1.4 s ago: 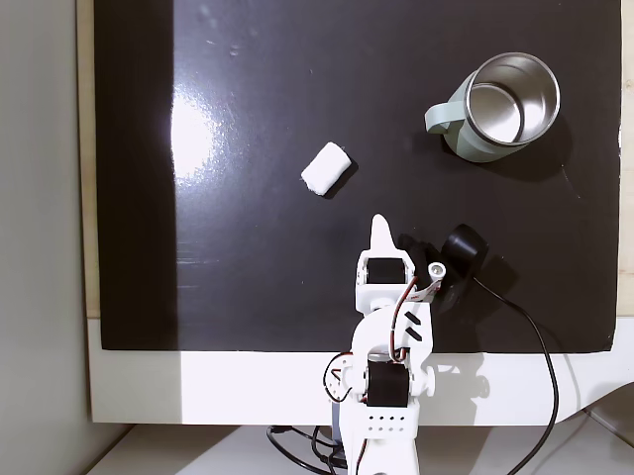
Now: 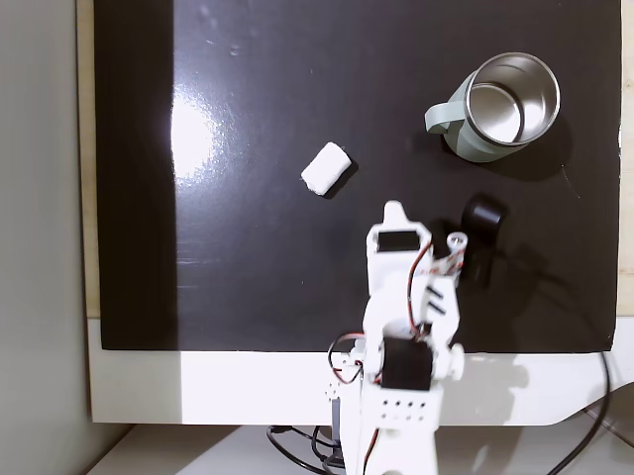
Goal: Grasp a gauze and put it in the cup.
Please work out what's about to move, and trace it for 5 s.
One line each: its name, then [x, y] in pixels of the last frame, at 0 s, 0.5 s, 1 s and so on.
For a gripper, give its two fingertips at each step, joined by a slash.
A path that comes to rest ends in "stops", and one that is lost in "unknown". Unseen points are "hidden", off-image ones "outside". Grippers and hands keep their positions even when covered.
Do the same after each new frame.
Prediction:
gripper: [394, 205]/[394, 205] [372, 185]/[365, 169] [358, 191]/[325, 151] [347, 194]/[315, 158] [345, 185]/[317, 154] [340, 185]/[333, 177] [338, 177]/[334, 171] [334, 158]/[328, 151] [371, 151]/[366, 143] [496, 117]/[497, 106] [543, 97]/[547, 87]

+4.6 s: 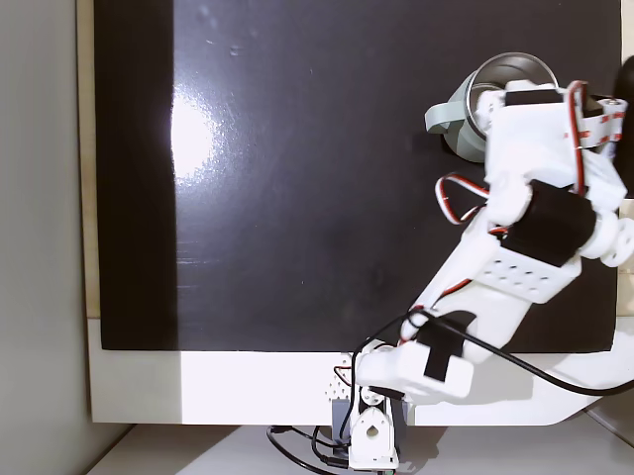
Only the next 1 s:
gripper: [512, 111]/[514, 101] [542, 98]/[545, 88] [528, 100]/[531, 91]

